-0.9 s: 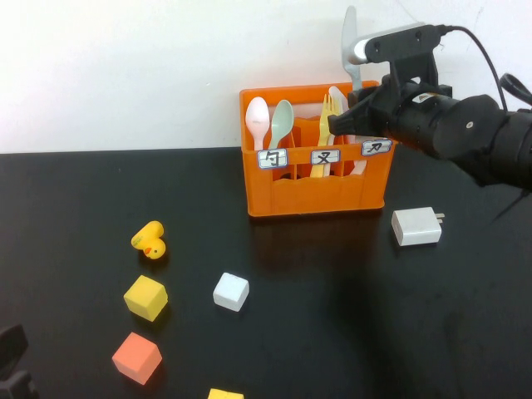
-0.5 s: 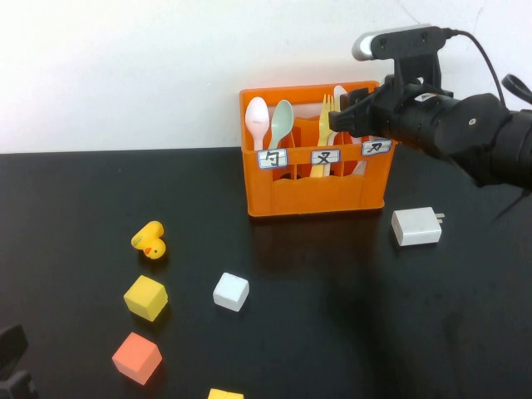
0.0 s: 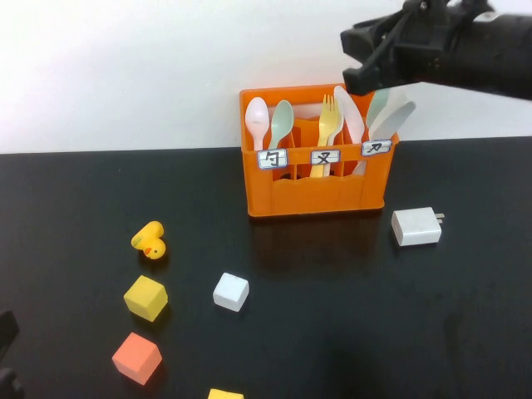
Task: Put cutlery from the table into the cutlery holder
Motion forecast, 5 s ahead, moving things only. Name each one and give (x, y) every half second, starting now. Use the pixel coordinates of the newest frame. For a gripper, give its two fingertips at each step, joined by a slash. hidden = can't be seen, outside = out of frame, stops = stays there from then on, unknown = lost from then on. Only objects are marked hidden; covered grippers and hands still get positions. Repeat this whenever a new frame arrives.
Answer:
robot's left gripper: (12, 323)/(12, 323) outside outside outside outside outside outside outside outside stops
robot's right gripper: (344, 42)/(351, 38) (355, 175)/(355, 175) outside outside outside stops

